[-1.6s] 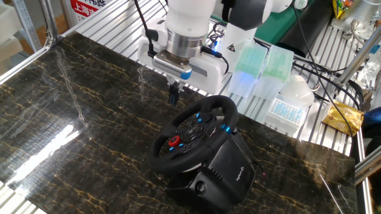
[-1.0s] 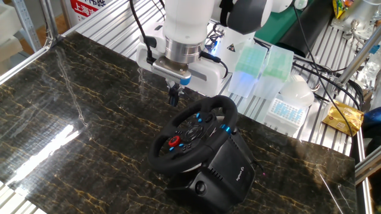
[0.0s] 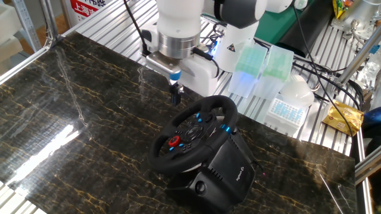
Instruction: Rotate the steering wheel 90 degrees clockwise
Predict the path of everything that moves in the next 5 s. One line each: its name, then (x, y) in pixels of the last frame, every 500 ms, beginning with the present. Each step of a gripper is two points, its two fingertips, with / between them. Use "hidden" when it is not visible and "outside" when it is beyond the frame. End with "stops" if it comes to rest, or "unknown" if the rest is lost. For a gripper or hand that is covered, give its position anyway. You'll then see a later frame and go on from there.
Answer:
gripper: (176, 103)/(176, 103) (177, 103)/(177, 103) (179, 103)/(179, 103) (187, 102)/(187, 102) (193, 96)/(193, 96) (191, 96)/(191, 96) (191, 99)/(191, 99) (191, 111)/(191, 111) (190, 114)/(190, 114) (192, 115)/(192, 115) (196, 115)/(196, 115)

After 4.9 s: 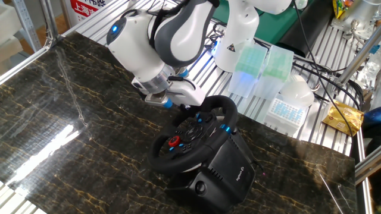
gripper: (195, 116)/(195, 116) (197, 115)/(197, 115) (203, 116)/(203, 116) (205, 115)/(205, 115) (208, 115)/(208, 115) (212, 114)/(212, 114) (216, 115)/(216, 115) (218, 115)/(218, 115) (219, 115)/(219, 115) stops

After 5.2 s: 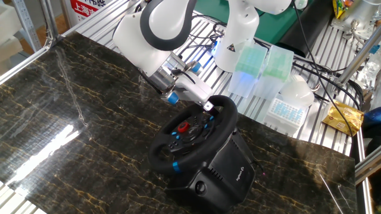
gripper: (221, 118)/(221, 118) (221, 119)/(221, 119) (221, 121)/(221, 121) (221, 123)/(221, 123) (219, 124)/(219, 124) (219, 124)/(219, 124) (218, 125)/(218, 125) (221, 123)/(221, 123) (219, 117)/(219, 117) (214, 107)/(214, 107) (211, 95)/(211, 95)

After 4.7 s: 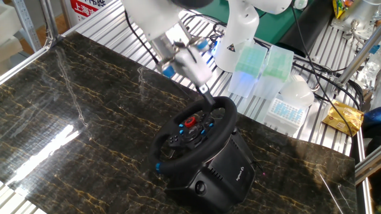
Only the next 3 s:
gripper: (213, 103)/(213, 103) (209, 84)/(209, 84) (204, 72)/(204, 72) (201, 67)/(201, 67) (194, 63)/(194, 63) (193, 62)/(193, 62) (192, 65)/(192, 65)

